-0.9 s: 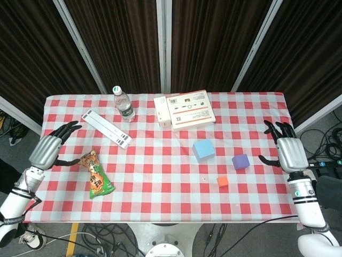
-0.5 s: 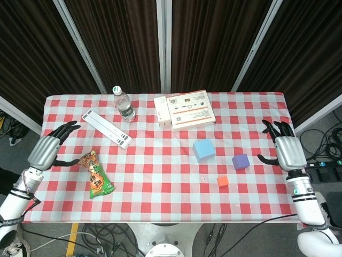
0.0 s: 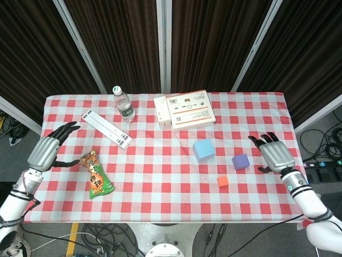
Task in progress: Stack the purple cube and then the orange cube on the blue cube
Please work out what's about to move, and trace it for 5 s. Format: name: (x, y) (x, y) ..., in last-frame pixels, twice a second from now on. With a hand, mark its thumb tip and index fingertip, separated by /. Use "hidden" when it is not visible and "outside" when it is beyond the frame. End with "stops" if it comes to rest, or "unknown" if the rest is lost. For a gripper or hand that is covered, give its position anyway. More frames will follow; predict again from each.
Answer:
purple cube: (241, 162) (241, 162) (241, 162) (241, 161) (239, 148) (221, 143) (212, 144) (209, 144) (207, 145) stops
left hand: (80, 161)/(80, 127) (75, 162)/(74, 128) (74, 162)/(74, 128) (72, 162)/(72, 128) (72, 162)/(72, 128) (71, 162)/(70, 127) (69, 161)/(68, 127) (67, 160)/(65, 125) (66, 159)/(63, 124) stops
right hand: (258, 168)/(248, 137) (249, 171)/(236, 143) (245, 171)/(232, 143) (242, 167)/(230, 143) (241, 155)/(230, 131) (224, 150)/(208, 128) (215, 150)/(197, 130) (212, 150)/(195, 130) (209, 151)/(192, 130) stops

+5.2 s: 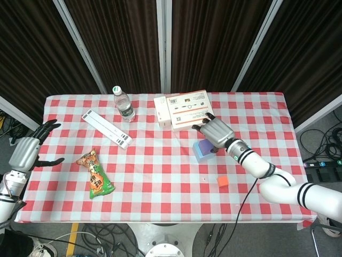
orange cube: (223, 182) (223, 182) (223, 182) (223, 182) (223, 182) (223, 181) (221, 170) (214, 148) (206, 143) (210, 142) (210, 143)
right hand: (211, 151)/(192, 127) (232, 173)/(215, 145) (231, 184)/(218, 158) (228, 186)/(215, 163) (224, 187)/(210, 166) (223, 186)/(213, 169) (221, 176)/(212, 159) (215, 154)/(204, 135) (207, 148)/(196, 131) (211, 147)/(200, 131) (211, 149)/(201, 132)

